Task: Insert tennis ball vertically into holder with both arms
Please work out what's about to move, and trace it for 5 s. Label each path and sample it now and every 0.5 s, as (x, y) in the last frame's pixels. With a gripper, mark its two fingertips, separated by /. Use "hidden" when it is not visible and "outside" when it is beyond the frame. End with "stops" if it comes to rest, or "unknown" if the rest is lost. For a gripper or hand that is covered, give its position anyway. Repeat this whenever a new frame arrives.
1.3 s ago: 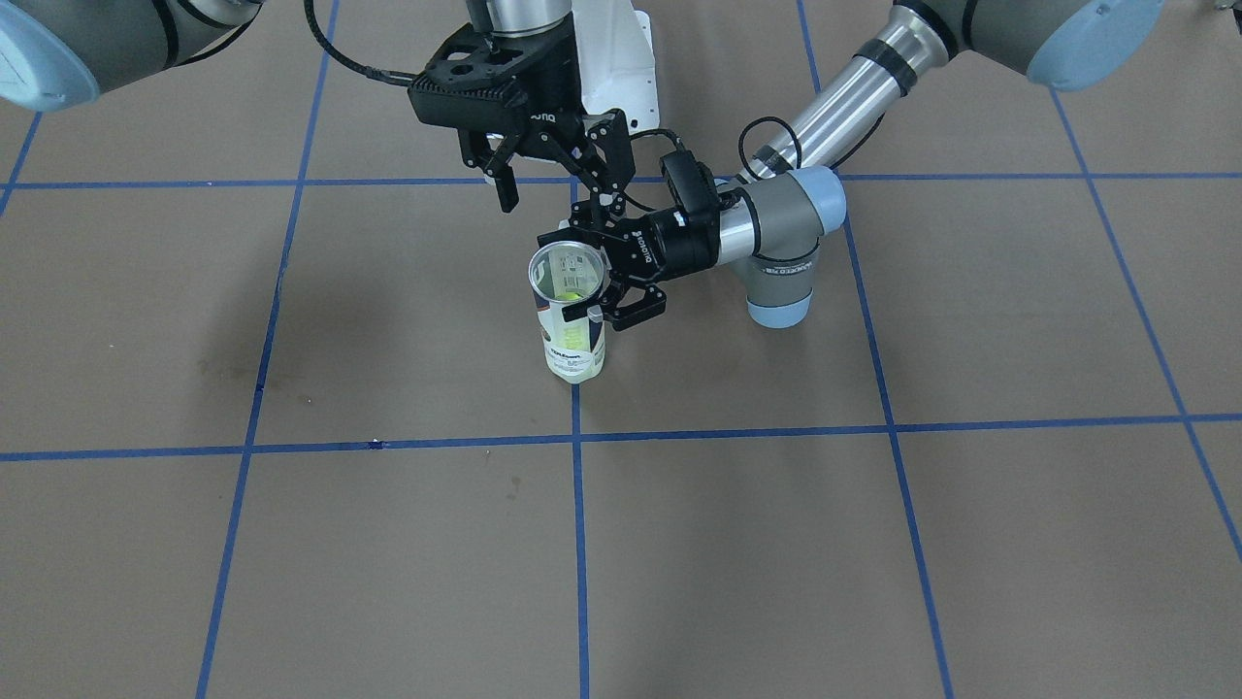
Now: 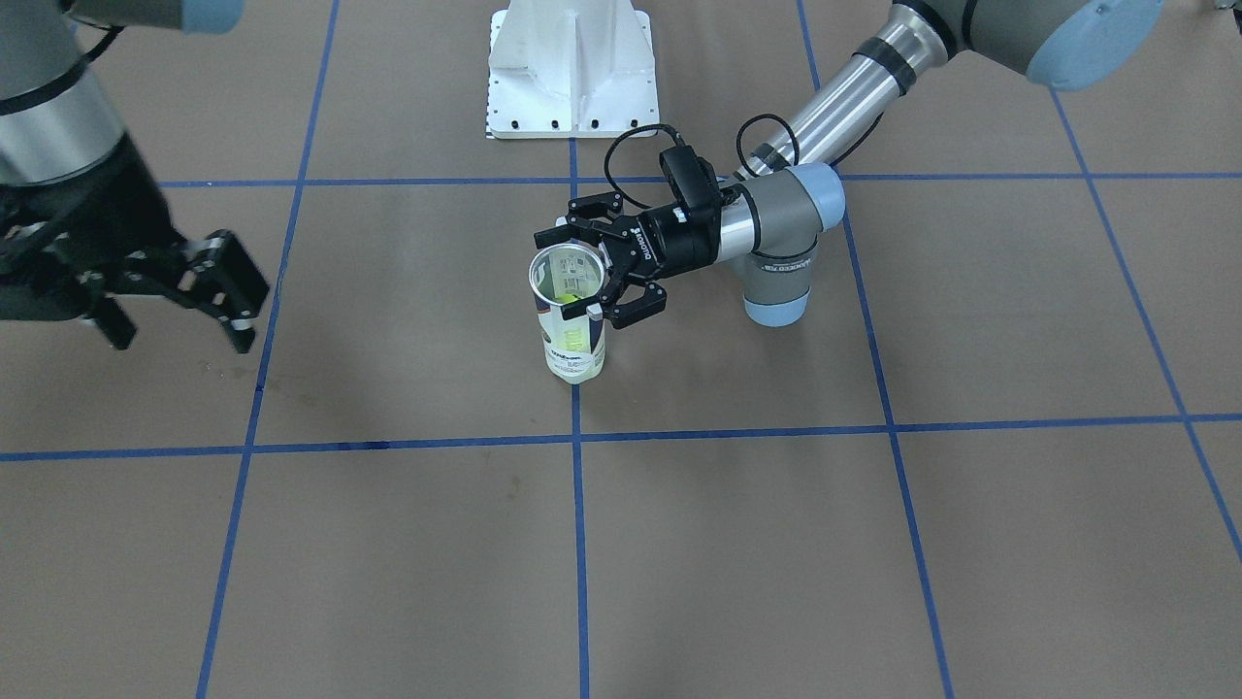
robot's left gripper: (559, 310)/(535, 246) (556, 304)/(532, 238) (557, 293)/(531, 222) (655, 355)/(611, 281) (847, 451)/(770, 376) (1027, 543)/(927, 459) (1186, 583)/(1075, 499) outside outside outside outside
robot's right gripper: (245, 346)/(136, 345) (37, 417)/outside outside outside outside outside outside stops

